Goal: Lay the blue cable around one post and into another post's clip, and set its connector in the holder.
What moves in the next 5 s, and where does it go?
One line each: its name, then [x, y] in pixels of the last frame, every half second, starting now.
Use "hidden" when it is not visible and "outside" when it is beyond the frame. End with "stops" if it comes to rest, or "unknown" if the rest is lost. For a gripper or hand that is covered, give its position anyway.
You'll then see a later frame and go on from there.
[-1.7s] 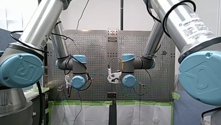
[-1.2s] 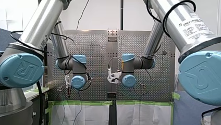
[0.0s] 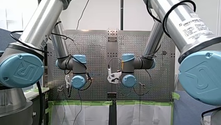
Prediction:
blue cable with connector: [81, 97] [80, 97] [77, 98] [77, 96] [78, 91] [78, 84] [75, 79] [71, 74] [68, 70] [65, 69] [63, 68]
robot's left gripper: [87, 76] [85, 76] [85, 78] [85, 76] [83, 70] [84, 58] [79, 50] [75, 36] [69, 31] [64, 29] [62, 27]
robot's right gripper: [120, 74] [118, 76] [111, 82] [113, 81] [114, 70] [112, 55] [113, 39] [110, 32] [105, 36] [102, 34] [99, 34]

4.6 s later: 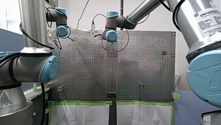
blue cable with connector: [64, 68] [63, 68] [62, 68] [61, 69] [61, 70] [61, 72] [62, 72] [63, 73] [64, 72] [66, 72] [69, 71]
robot's left gripper: [63, 29] [62, 28] [61, 32] [60, 33] [59, 38] [61, 44] [64, 47] [64, 48] stops
robot's right gripper: [101, 34] [99, 34] [99, 31] [98, 34] [97, 39] [99, 44] [101, 50] [102, 53] [103, 56] [109, 60] [118, 65]

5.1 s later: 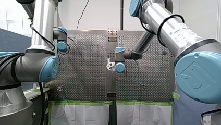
blue cable with connector: [69, 71] [72, 70] [76, 70] [82, 71] [86, 72] [90, 73] [92, 70] [94, 68] [96, 68] [95, 69] [94, 70]
robot's right gripper: [119, 65] [126, 70] [133, 82] [143, 97] [153, 112] [158, 109] [162, 97] [168, 85] [168, 82] [164, 87] [161, 87]

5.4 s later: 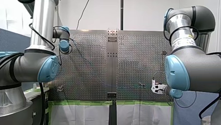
robot's left gripper: [66, 51] [60, 51] [56, 44] [57, 31] [61, 17] [66, 9] [68, 19] [67, 27] [66, 29] [62, 28] [62, 28]
robot's right gripper: [158, 86] [154, 86] [153, 86] stops

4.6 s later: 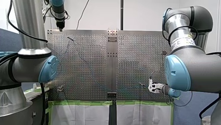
robot's left gripper: [62, 28] [62, 28] [62, 28] [65, 28] [74, 38] [78, 52] [81, 62] [87, 67] [99, 67] [108, 73] [115, 75]

